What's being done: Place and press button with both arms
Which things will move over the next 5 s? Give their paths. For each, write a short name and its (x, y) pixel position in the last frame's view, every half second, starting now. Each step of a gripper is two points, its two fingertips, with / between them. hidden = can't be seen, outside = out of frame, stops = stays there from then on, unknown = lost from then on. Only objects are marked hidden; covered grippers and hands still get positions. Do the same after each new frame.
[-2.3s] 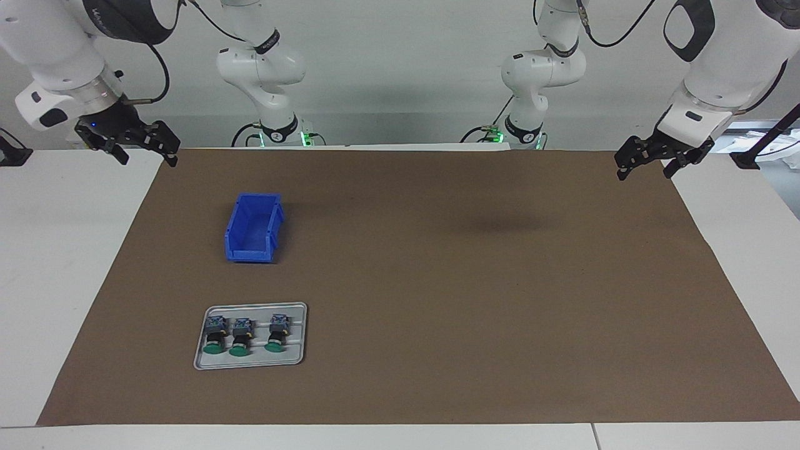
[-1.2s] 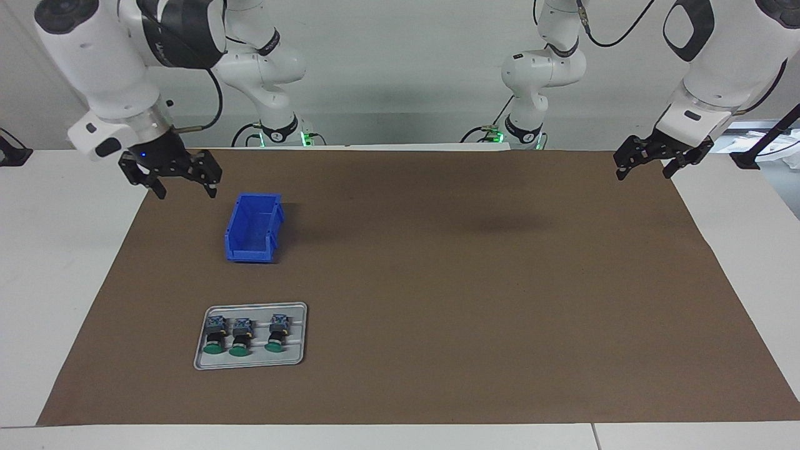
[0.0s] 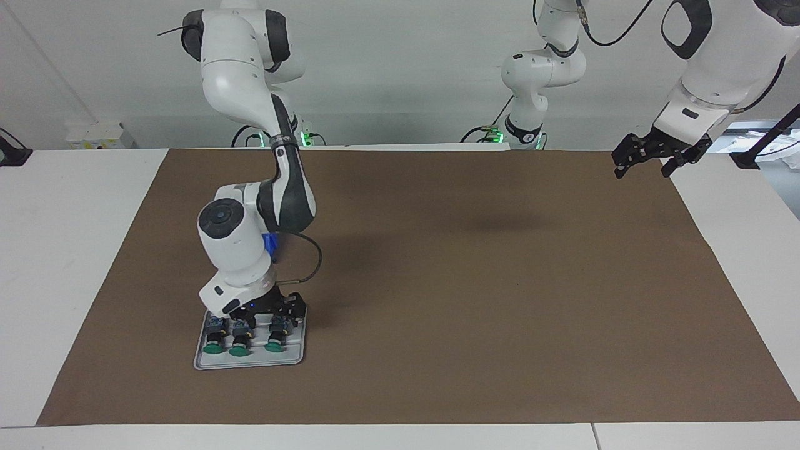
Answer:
green-capped push button: (278, 333) (278, 333) (278, 330) (318, 298) (362, 265) (374, 255) (388, 252) (404, 252) (410, 253) stops
robot's right gripper: (255, 326)/(294, 325) (260, 331)/(294, 329) (270, 328)/(286, 327) (297, 296)/(314, 298) (361, 257)/(374, 264) (376, 246)/(385, 257) (391, 249)/(394, 261) (410, 248)/(413, 260) (414, 249)/(417, 261) (415, 246)/(419, 265) (385, 228)/(395, 257)

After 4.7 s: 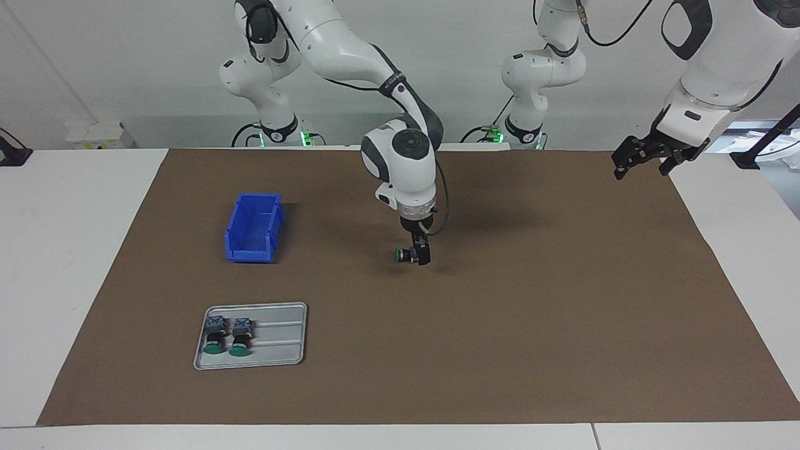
robot's left gripper: (622, 175)/(664, 170) (598, 179)/(634, 167) (548, 195)/(572, 173) (497, 222)/(508, 195) (458, 234)/(466, 205) (427, 251)/(430, 221) (416, 261)/(418, 232) (410, 266)/(410, 237) (406, 266)/(406, 241) (405, 260)/(405, 249) (408, 263)/(407, 252)
robot's right gripper: (415, 236)/(421, 263) (339, 217)/(356, 245) (211, 200)/(242, 217) (138, 170)/(180, 176) (143, 169)/(186, 174) stops

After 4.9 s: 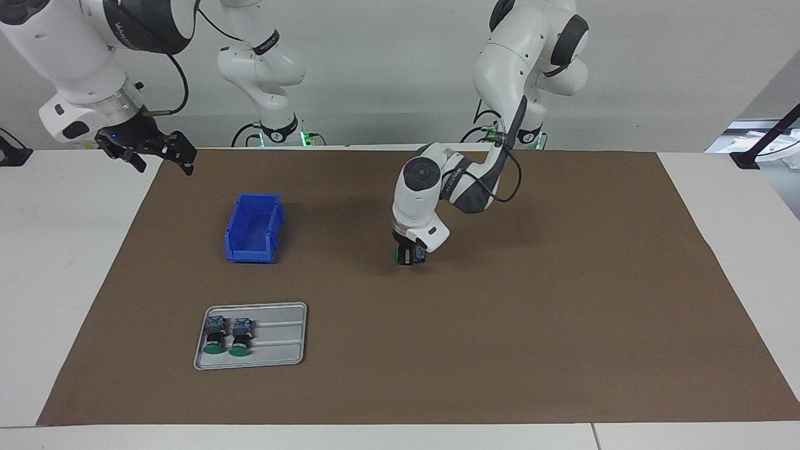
green-capped push button: (410, 255) (420, 258) (423, 253) (423, 252) (428, 252) (432, 251) (434, 251) (436, 251) (434, 251) (430, 250) (424, 249)
robot's left gripper: (405, 261)/(405, 250) (416, 266)/(414, 255) (417, 253)/(416, 242) (415, 259)/(414, 247) (424, 257)/(423, 247) (428, 252)/(428, 242) (431, 256)/(430, 245) (435, 255)/(433, 244) (433, 253)/(431, 243) (429, 252)/(427, 242) (425, 252)/(423, 242)

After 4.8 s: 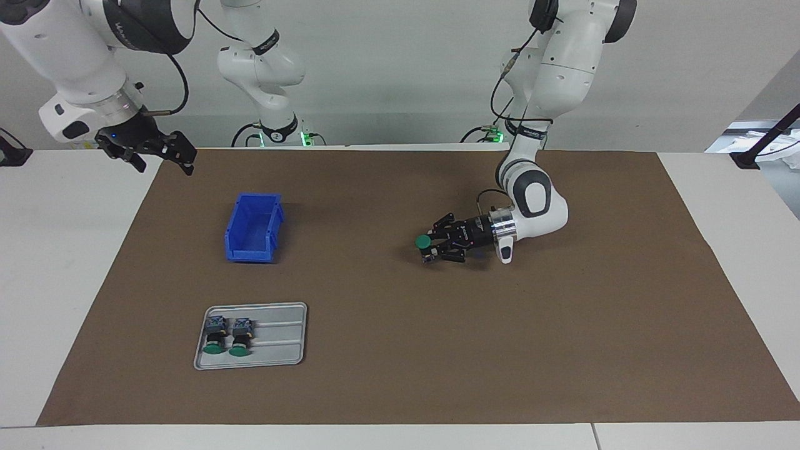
robot's left gripper: (425, 251)/(423, 241) (423, 252)/(420, 242) (420, 252)/(418, 242) (423, 255)/(420, 243) (426, 260)/(422, 243) (431, 263)/(423, 236) (437, 256)/(428, 232) (433, 243)/(426, 222) (454, 238)/(455, 214) (460, 232)/(474, 213) (457, 226)/(477, 214)
robot's right gripper: (144, 169)/(188, 172) (144, 169)/(188, 172) (144, 169)/(188, 172) (144, 169)/(188, 172) (146, 169)/(190, 172) (164, 173)/(209, 173) (200, 183)/(244, 184) (262, 202)/(303, 206) (238, 199)/(280, 204) (219, 195)/(261, 199) (220, 194)/(262, 199)

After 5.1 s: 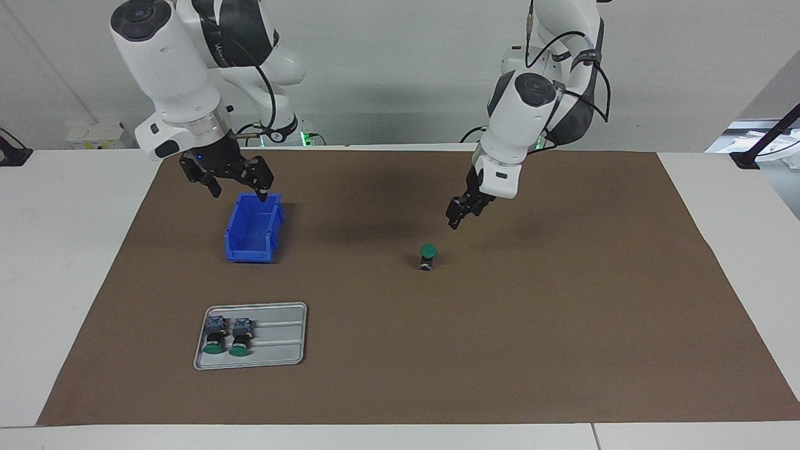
robot's left gripper: (452, 227)/(473, 215) (442, 241)/(445, 240) (433, 249)/(434, 249) (430, 250)/(430, 250) (429, 249)/(429, 249) (429, 250)/(429, 250) (431, 250)/(434, 249) (470, 249)/(493, 239) (539, 243)/(572, 232) (583, 208)/(618, 198) (592, 182)/(628, 173)
robot's right gripper: (220, 194)/(262, 199) (220, 194)/(262, 199) (220, 194)/(262, 199) (220, 194)/(262, 199) (220, 194)/(262, 199) (220, 194)/(262, 199) (220, 194)/(262, 199) (220, 190)/(263, 194) (327, 213)/(368, 220) (409, 251)/(444, 265) (410, 254)/(443, 265)

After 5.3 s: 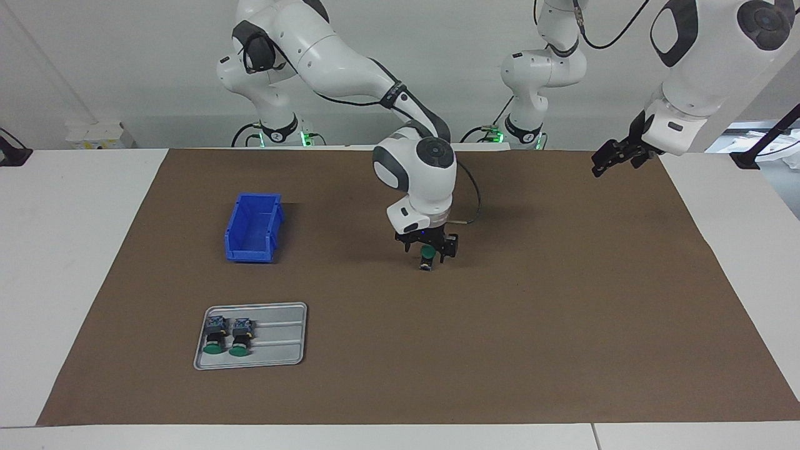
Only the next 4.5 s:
green-capped push button: (428, 257) (409, 254) (390, 251) (340, 236) (243, 203) (246, 218) (252, 222) (254, 224) stops
robot's left gripper: (599, 172)/(636, 163) (607, 168)/(644, 158) (607, 168)/(645, 159) (624, 166)/(663, 159) (629, 173)/(669, 167) stops
robot's right gripper: (408, 251)/(440, 261) (415, 249)/(438, 256) (415, 252)/(428, 255) (326, 225)/(341, 225) (235, 200)/(250, 198) (238, 216)/(252, 213) (246, 221)/(260, 218) stops

